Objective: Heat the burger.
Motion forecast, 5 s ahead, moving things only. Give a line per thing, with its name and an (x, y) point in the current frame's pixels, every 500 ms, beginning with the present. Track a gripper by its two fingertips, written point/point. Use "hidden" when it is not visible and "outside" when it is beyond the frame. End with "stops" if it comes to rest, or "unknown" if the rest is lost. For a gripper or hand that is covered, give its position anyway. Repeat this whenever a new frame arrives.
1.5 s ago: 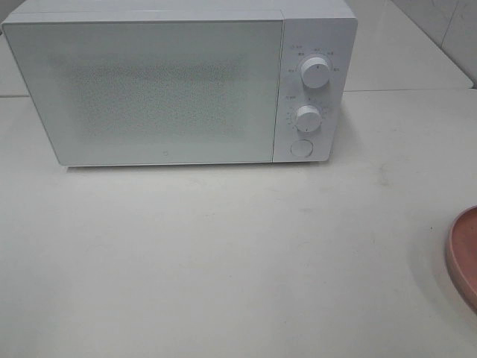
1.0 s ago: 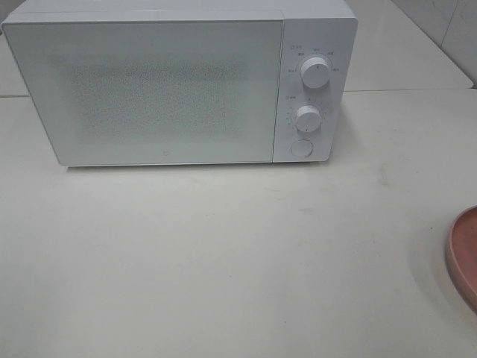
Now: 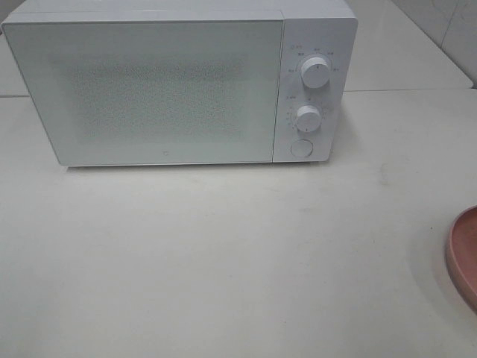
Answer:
black robot gripper: outside outside outside outside (413, 102)/(419, 92) (379, 127)/(384, 117) (348, 148)/(353, 140) (322, 165)/(327, 157) (317, 162)/(322, 156) (329, 167)/(333, 159) (342, 162)/(342, 154)

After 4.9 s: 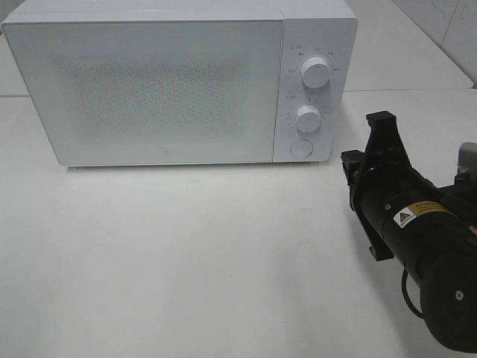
white microwave door: (149, 91) (149, 91) (149, 91) (149, 91) (149, 91) (149, 91) (149, 91) (147, 104) (124, 137) (101, 159) (88, 170)
black robot gripper: (344, 162)/(345, 154) (330, 164)/(331, 156) (317, 166)/(317, 158) (305, 165)/(305, 158) (301, 152)/(301, 144) (298, 148)/(299, 141) stops

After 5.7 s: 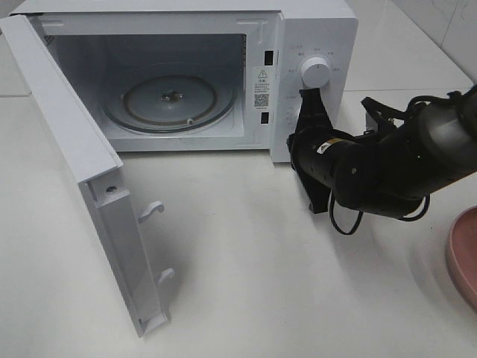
black robot gripper: (291, 145)/(291, 138) (285, 160)/(288, 154) (301, 195)/(313, 194) (346, 227)/(370, 229) (408, 248)/(440, 247) (439, 269)/(470, 267) (449, 290)/(476, 279) (445, 309)/(472, 291) (448, 310)/(470, 294) (463, 303)/(470, 294) (471, 294)/(475, 285)

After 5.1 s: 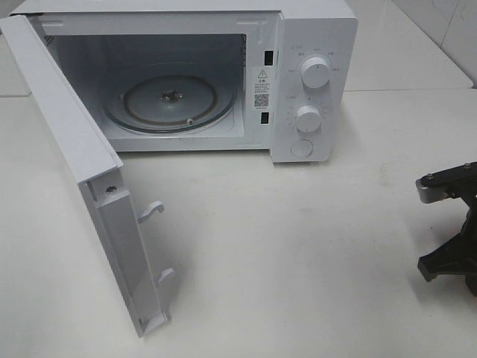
pink plate: hidden hidden hidden hidden (471, 213) (456, 200) (432, 205) (392, 202) (351, 200) (311, 199) (284, 195)
burger: hidden hidden hidden hidden hidden (470, 158) (435, 164) (381, 165) (326, 167) (275, 169) (248, 164)
black robot gripper: (473, 292)/(476, 283) (474, 279)/(476, 271) (472, 268)/(476, 260) (466, 261)/(473, 253) (464, 233)/(473, 226) (449, 224)/(457, 215) (434, 218)/(440, 207) (402, 207)/(409, 195) (370, 196)/(378, 184) (336, 189)/(344, 177) (311, 180)/(318, 168)

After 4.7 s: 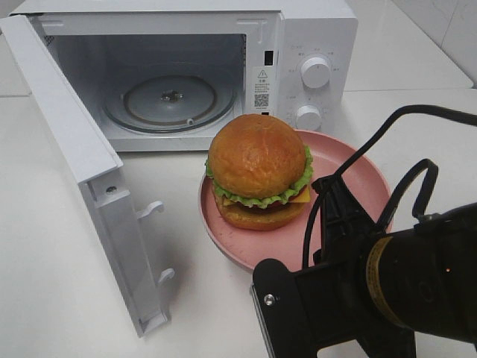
pink plate: (295, 202) (276, 190) (266, 192) (266, 196) (255, 181) (240, 164) (219, 149) (202, 138) (190, 128) (177, 119) (171, 108)
burger: (259, 172) (241, 160) (230, 169) (233, 176) (225, 160) (212, 143) (194, 127) (178, 115) (165, 105) (152, 95) (147, 85)
black robot gripper: (319, 192)/(326, 179) (306, 173)/(313, 160) (300, 169)/(310, 154) (307, 166)/(316, 151) (301, 148)/(311, 133) (285, 130)/(295, 115) (260, 113)/(269, 99) (239, 101)/(247, 88) (221, 92)/(228, 79) (203, 83)/(209, 70) (191, 75)/(196, 62)

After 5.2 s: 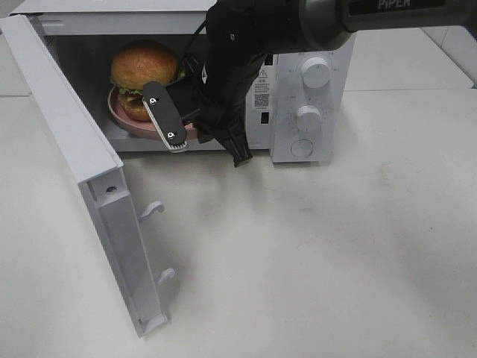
black robot gripper: (188, 72)/(193, 60) (181, 71)/(186, 58) (178, 76)/(183, 63) (181, 86)/(182, 57) (187, 95)/(185, 52) (208, 107)/(207, 53) (234, 133)/(240, 52) (266, 189)/(290, 63) (307, 204)/(344, 91) (375, 223)/(410, 135) (432, 228)/(467, 175)

